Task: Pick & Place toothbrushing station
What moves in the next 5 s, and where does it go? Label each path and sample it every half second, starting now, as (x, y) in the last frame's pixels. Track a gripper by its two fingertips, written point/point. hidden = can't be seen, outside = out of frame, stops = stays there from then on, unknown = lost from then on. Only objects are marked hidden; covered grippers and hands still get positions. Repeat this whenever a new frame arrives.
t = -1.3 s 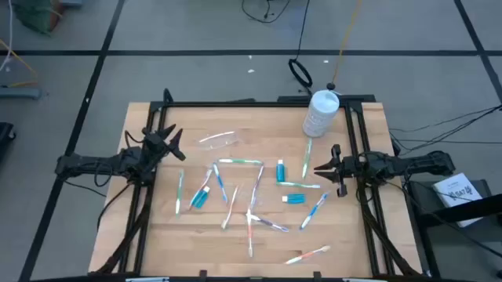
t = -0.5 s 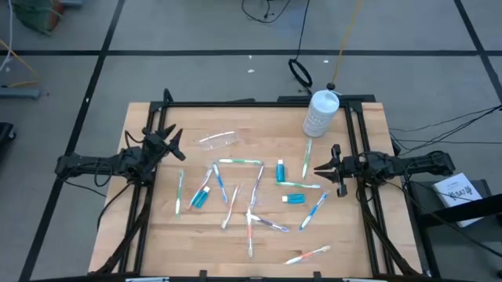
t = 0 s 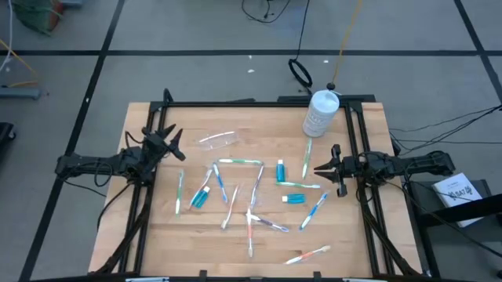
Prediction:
robot's left gripper: (176, 124)/(183, 129) (176, 124)/(183, 129) (178, 126)/(183, 129) (190, 136)/(194, 142) (188, 127)/(193, 134) (205, 130)/(211, 137) (204, 145)/(209, 151) (179, 162)/(187, 165) (179, 176)/(186, 178) (176, 177)/(184, 178) (174, 182)/(181, 183)

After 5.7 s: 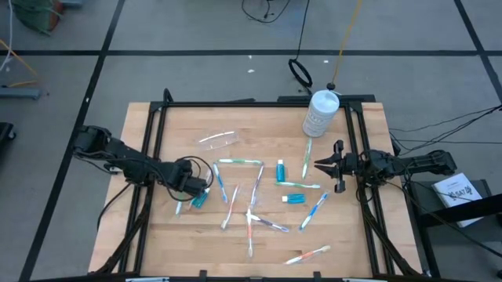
green and white toothbrush: (182, 193) (183, 192) (184, 191) (188, 161) (192, 131) (198, 128) (205, 130) stops
robot's left gripper: (182, 181)/(189, 182) (182, 180)/(189, 183) (189, 182)/(189, 183) (204, 168)/(204, 169) (195, 114)/(196, 114) (202, 113)/(202, 113) (205, 119)/(209, 120) (199, 116)/(206, 118) (201, 134)/(207, 138) (209, 148)/(214, 153) (212, 152)/(217, 158)

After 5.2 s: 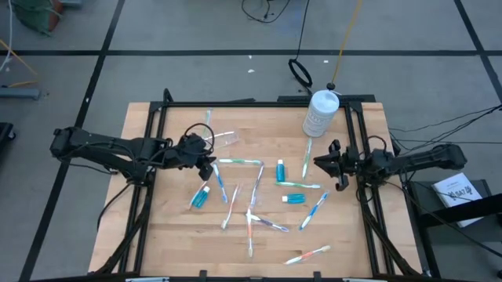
robot's left gripper: (212, 152)/(217, 157) (217, 148)/(222, 154) (218, 151)/(222, 157) (211, 182)/(214, 187) (204, 188)/(208, 193) (205, 184)/(209, 189) (206, 186)/(208, 189) (224, 157)/(227, 160) (222, 117)/(226, 119) (219, 114)/(223, 116) (221, 117)/(226, 120)
robot's right gripper: (312, 166)/(312, 164) (283, 185)/(283, 182) (254, 191)/(254, 187) stops

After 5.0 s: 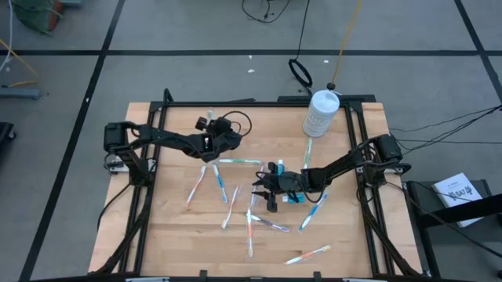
robot's left gripper: (221, 117)/(226, 120) (227, 120)/(231, 123) (221, 136)/(225, 138) (216, 133)/(219, 137) (212, 131)/(218, 137) (212, 132)/(218, 137) (212, 134)/(217, 139) (211, 135)/(217, 139) (210, 134)/(214, 138) (212, 133)/(215, 136) (205, 129)/(207, 133)

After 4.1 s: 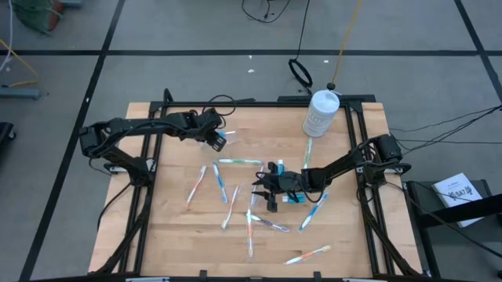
clear plastic holder: (218, 141) (218, 141) (217, 141) (217, 141) (216, 141) (216, 141) (216, 141) (216, 140) (213, 137) (208, 132) (208, 130)
robot's left gripper: (210, 135)/(214, 138) (210, 131)/(214, 134) (204, 128)/(207, 132) (205, 132)/(207, 136) (205, 130)/(207, 136) (208, 126)/(211, 134) (217, 132)/(219, 140) (220, 129)/(223, 137) (215, 126)/(218, 133) (209, 123)/(211, 130) (205, 118)/(208, 126)

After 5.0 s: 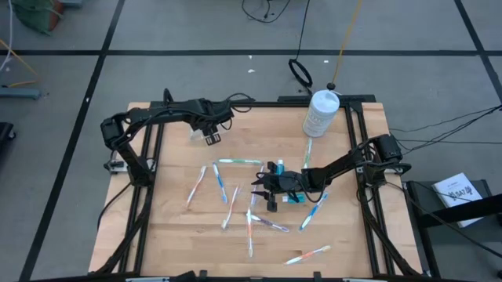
clear plastic holder: (208, 130) (207, 128) (207, 126) (206, 124) stops
robot's left gripper: (205, 118)/(208, 126) (200, 112)/(203, 120) (194, 107)/(197, 114) (191, 101)/(195, 109) (209, 122)/(212, 129) (239, 156)/(239, 164) (249, 155)/(251, 163) (246, 158)/(247, 164) (249, 152)/(249, 153) (240, 86)/(240, 87) (221, 84)/(221, 85)

